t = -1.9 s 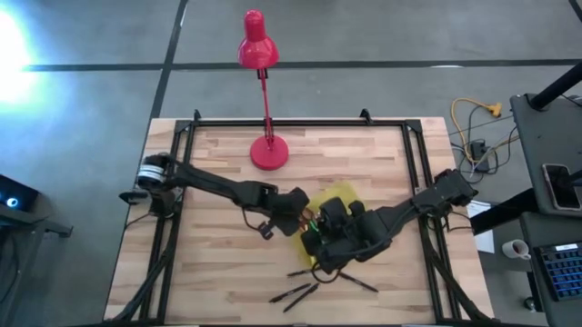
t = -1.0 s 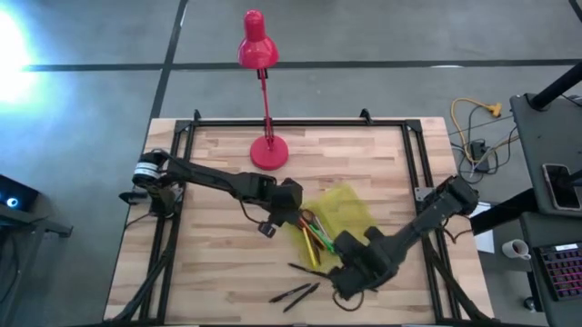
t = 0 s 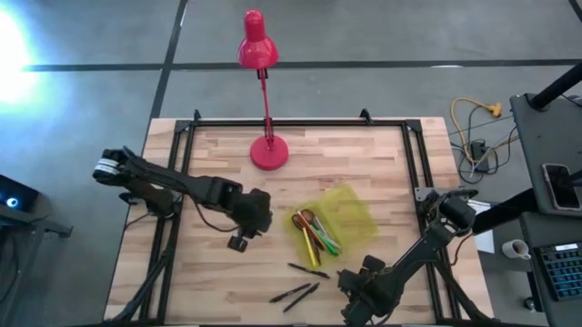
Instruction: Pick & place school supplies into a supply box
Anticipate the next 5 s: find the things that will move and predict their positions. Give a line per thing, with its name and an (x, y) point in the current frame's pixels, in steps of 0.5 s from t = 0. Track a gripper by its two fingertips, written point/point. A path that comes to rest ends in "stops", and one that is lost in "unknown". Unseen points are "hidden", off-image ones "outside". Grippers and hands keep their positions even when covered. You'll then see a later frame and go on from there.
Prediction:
translucent yellow supply box: (331, 225) (331, 225) (331, 225) (331, 225) (331, 225) (331, 226) (328, 232) (326, 236) (326, 236) (331, 233) (331, 232)
black pen: (358, 282) (358, 282) hidden hidden hidden hidden hidden hidden (316, 235) (324, 231) (326, 229)
black pen: (308, 271) (308, 271) (308, 271) (308, 271) (308, 271) (308, 271) (307, 278) (306, 286) stops
brown-handled scissors: (308, 227) (308, 227) (308, 227) (308, 227) (308, 227) (307, 229) (304, 237) (302, 242) (302, 242) (304, 232) (305, 230)
green pen: (323, 240) (323, 240) (323, 240) (323, 240) (323, 240) (322, 241) (318, 249) (316, 255) (316, 255) (316, 246) (316, 244)
yellow pen: (309, 247) (309, 247) (309, 247) (309, 247) (309, 247) (309, 248) (307, 255) (306, 261) (306, 261) (305, 251) (305, 248)
robot's left gripper: (264, 230)/(262, 234) (252, 236)/(251, 240) (251, 235)/(250, 239) stops
robot's right gripper: (356, 294)/(360, 283) (355, 290)/(359, 277) (353, 285)/(357, 279) (355, 284)/(355, 283) (337, 269)/(338, 269) (312, 225)/(313, 225) (306, 245)/(307, 243) (309, 247)/(312, 243) (302, 233)/(304, 230) (309, 209)/(312, 207) (316, 242)/(318, 238)

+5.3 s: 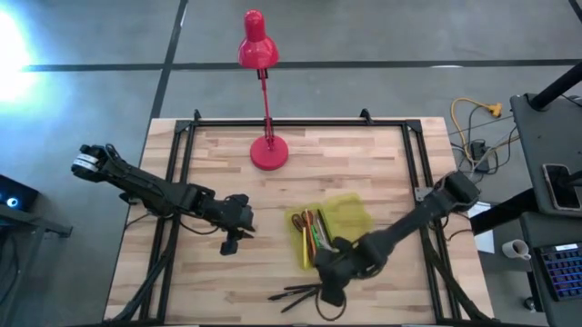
black pen: (306, 286) (306, 286) (306, 284) (306, 281) hidden hidden hidden (319, 233) stops
robot's left gripper: (254, 232)/(253, 237) (254, 232)/(253, 237) (254, 232)/(253, 237) (254, 232)/(253, 237) (254, 232)/(253, 237) (254, 232)/(253, 237) (254, 232)/(253, 237) (254, 233)/(253, 237) (261, 247)/(259, 251) (271, 275)/(269, 279) (282, 290)/(280, 295)
robot's right gripper: (323, 279)/(325, 274) (323, 291)/(323, 284) (321, 288)/(322, 279) (323, 288)/(323, 284) (332, 299)/(332, 298) (341, 267)/(342, 266) (329, 250)/(329, 249) (323, 244)/(329, 242) (324, 259)/(331, 252) (358, 270)/(365, 265) (370, 276)/(376, 271)

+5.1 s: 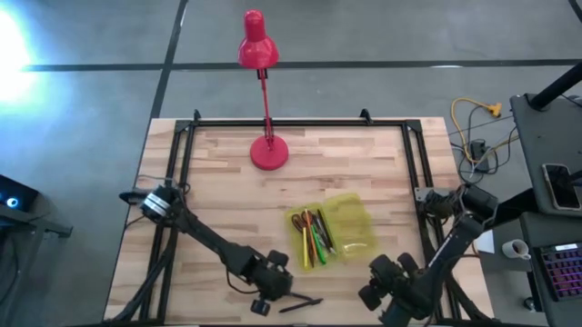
black pen: (290, 294) (292, 293) (292, 290) (289, 276) (292, 274) (291, 274) (288, 270) (294, 251) (320, 230) (324, 233) (325, 233)
robot's left gripper: (283, 288)/(281, 293) (287, 283)/(286, 288) (281, 283)/(281, 284) (280, 263)/(280, 263) (285, 253)/(282, 257) (292, 265)/(285, 273) (284, 265)/(283, 266) (293, 249)/(293, 249) (327, 219)/(326, 219) (323, 229)/(322, 230) (324, 225)/(318, 229)

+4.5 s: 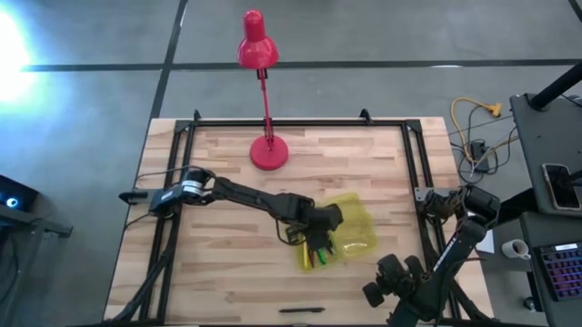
translucent yellow supply box: (331, 232) (331, 232) (331, 232) (331, 232) (331, 232) (331, 232) (329, 224) (326, 209) stops
black pen: hidden hidden (326, 229) (326, 229) (326, 229) (326, 229) (324, 221) (321, 206) stops
black pen: (321, 233) (321, 233) (321, 233) (321, 233) (321, 233) (321, 233) (319, 225) (316, 209) stops
black pen: (324, 233) (325, 233) (325, 233) (325, 233) (325, 233) (325, 233) (323, 224) (319, 208) stops
black pen: (302, 310) (302, 310) (302, 310) (302, 310) (302, 309) (306, 305) (323, 283) (329, 244) (305, 222) (298, 207) (297, 204)
brown-handled scissors: hidden hidden (305, 230) (305, 230) (305, 230) (305, 230) (305, 219) (306, 197) stops
green pen: (316, 244) (316, 244) (316, 244) (316, 244) (316, 244) (316, 244) (314, 232) (308, 208) stops
yellow pen: (305, 248) (305, 248) (305, 248) (305, 248) (305, 248) (305, 248) (300, 232) (291, 200) stops
robot's left gripper: (323, 229)/(322, 230) (324, 225)/(318, 229) (312, 231)/(308, 240) (275, 243)/(275, 253) (270, 247)/(271, 257) (270, 247)/(271, 256) (270, 247)/(271, 257) (272, 248)/(273, 257) (272, 247)/(273, 257) (270, 247)/(272, 257) (269, 239)/(272, 248)
robot's right gripper: (377, 274)/(381, 271) (376, 279)/(379, 276) (343, 297)/(344, 289) (323, 321)/(321, 306) (311, 319)/(311, 306) (316, 306)/(316, 304) (340, 287)/(341, 286) (339, 254)/(341, 254) (313, 220)/(316, 220) (319, 216)/(325, 217) (346, 219)/(353, 218)

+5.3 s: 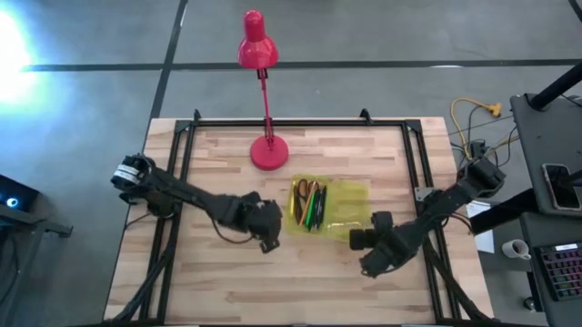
translucent yellow supply box: (326, 209) (326, 209) (323, 206) (323, 206) (323, 206) (323, 206) (322, 206) (320, 206) (318, 205) stops
brown-handled scissors: (306, 197) (306, 197) (302, 196) (302, 196) (302, 196) (302, 196) (301, 196) (299, 196) stops
robot's left gripper: (272, 221)/(274, 225) (269, 206)/(269, 207) (271, 206)/(271, 207) (275, 205)/(275, 205) (295, 208)/(295, 208) (306, 217)/(306, 217) (301, 219)/(301, 219) (300, 219)/(300, 219) (301, 219)/(301, 219) (302, 219)/(302, 219) (304, 214)/(304, 214)
robot's right gripper: (368, 236)/(372, 236) (372, 225)/(374, 225) (364, 217)/(366, 217) (369, 209)/(370, 209) (365, 223)/(368, 223) (364, 235)/(367, 235) (363, 230)/(365, 230) (356, 228)/(358, 228) (354, 218)/(356, 217) (342, 207)/(344, 206) (342, 202)/(344, 201)

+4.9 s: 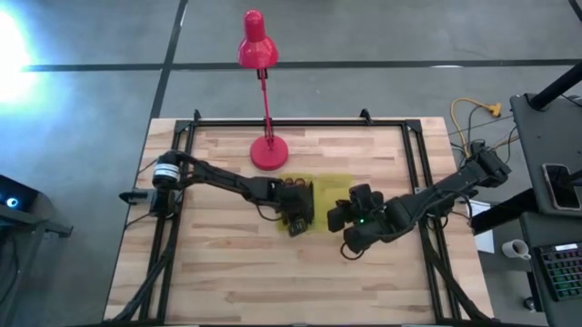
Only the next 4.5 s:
translucent yellow supply box: (315, 203) (315, 204) (316, 204) (310, 204) (304, 203) stops
black pen: (311, 203) (311, 203) (311, 203) hidden hidden hidden (300, 205) (299, 206) stops
black pen: (308, 205) (308, 205) (308, 205) hidden hidden hidden hidden hidden hidden (291, 213)
brown-handled scissors: (295, 195) (295, 195) (295, 195) (289, 197) hidden hidden hidden hidden hidden (281, 201)
robot's left gripper: (304, 216)/(304, 216) (302, 214)/(302, 215) (301, 215)/(301, 215) (300, 215)/(300, 215) (298, 215)/(298, 216) (299, 215)/(299, 215) (300, 214)/(300, 215) (301, 208)/(301, 208) (280, 206)/(280, 206) (254, 207)/(254, 207)
robot's right gripper: (336, 202)/(338, 201) (362, 215)/(364, 215) (362, 209)/(364, 210) (349, 203)/(351, 204) (340, 198)/(342, 198) (335, 194)/(337, 194) (327, 191)/(329, 190) (324, 183)/(325, 183) (353, 199)/(354, 200) (357, 203)/(359, 204)

